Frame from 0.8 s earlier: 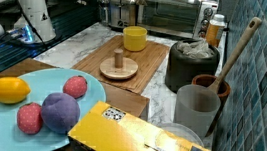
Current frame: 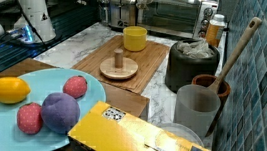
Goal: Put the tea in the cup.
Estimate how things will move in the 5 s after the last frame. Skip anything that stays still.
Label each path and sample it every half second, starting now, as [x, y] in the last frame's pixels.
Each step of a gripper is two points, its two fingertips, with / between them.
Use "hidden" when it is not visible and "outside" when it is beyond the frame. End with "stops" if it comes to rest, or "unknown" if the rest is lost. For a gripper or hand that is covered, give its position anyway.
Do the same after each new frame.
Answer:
tea bag: [143, 5] [139, 10] [136, 16] [133, 21] [133, 25] [133, 30] hidden hidden hidden hidden hidden
black robot gripper: outside outside outside [133, 14]/[135, 14] [133, 18]/[135, 18] [133, 22]/[135, 22] [132, 22]/[137, 22] [130, 21]/[139, 20] [128, 20]/[141, 18] [128, 20]/[142, 18] [129, 20]/[143, 18]

